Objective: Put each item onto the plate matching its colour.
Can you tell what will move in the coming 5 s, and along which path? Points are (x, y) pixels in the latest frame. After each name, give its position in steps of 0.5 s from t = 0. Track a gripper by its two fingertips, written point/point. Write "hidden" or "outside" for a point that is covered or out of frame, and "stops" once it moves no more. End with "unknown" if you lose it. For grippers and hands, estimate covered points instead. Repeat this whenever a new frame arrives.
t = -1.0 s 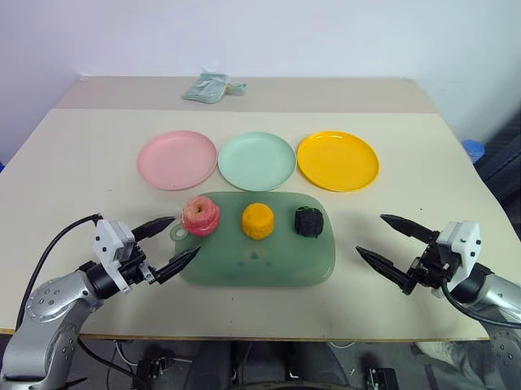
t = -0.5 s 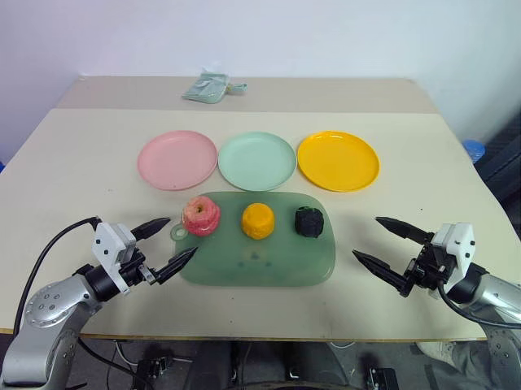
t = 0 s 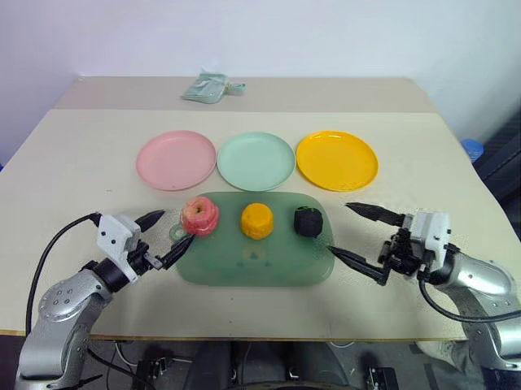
red apple: (200, 215) (195, 203) (188, 187) (169, 145) (180, 150) (184, 152) (184, 152) (184, 152) (184, 152) (183, 152) (175, 154)
yellow round cake: (257, 220) (257, 220) (257, 220) (257, 220) (257, 220) (257, 220) (257, 220) (257, 220) (258, 207) (271, 153) (310, 152)
left gripper: (165, 210)/(195, 234) (166, 198)/(196, 215) (165, 183)/(194, 195) (151, 144)/(181, 149) (164, 146)/(191, 145) (170, 158)/(197, 162) (180, 192)/(200, 215) (177, 219)/(189, 258) (177, 225)/(193, 263) (181, 220)/(199, 256) (183, 215)/(204, 249)
right gripper: (344, 204)/(326, 246) (328, 201)/(313, 246) (323, 197)/(308, 242) (320, 190)/(303, 235) (320, 187)/(301, 230) (312, 185)/(293, 226) (292, 185)/(275, 222) (262, 188)/(247, 223) (263, 193)/(253, 223) (282, 145)/(265, 166) (318, 142)/(300, 158)

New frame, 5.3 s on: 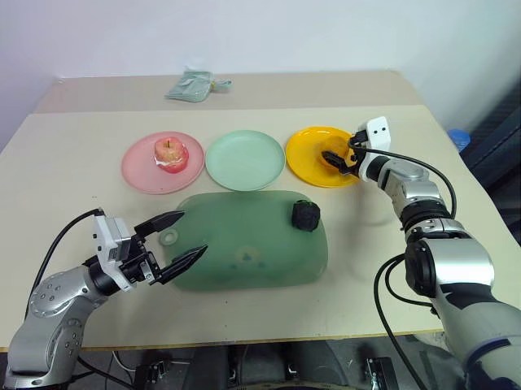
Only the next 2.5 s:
dark green lump: (305, 215) (307, 216) (305, 213) (282, 183) (268, 161) (275, 163)
left gripper: (185, 212)/(208, 245) (193, 210)/(214, 243) (197, 212)/(218, 244) (192, 212)/(216, 240) (184, 201)/(213, 224) (180, 195)/(209, 216)
right gripper: (339, 140)/(322, 153) (326, 171)/(306, 188) (307, 199)/(291, 217) (284, 173)/(267, 186) (273, 145)/(251, 160) (325, 174)/(299, 197)

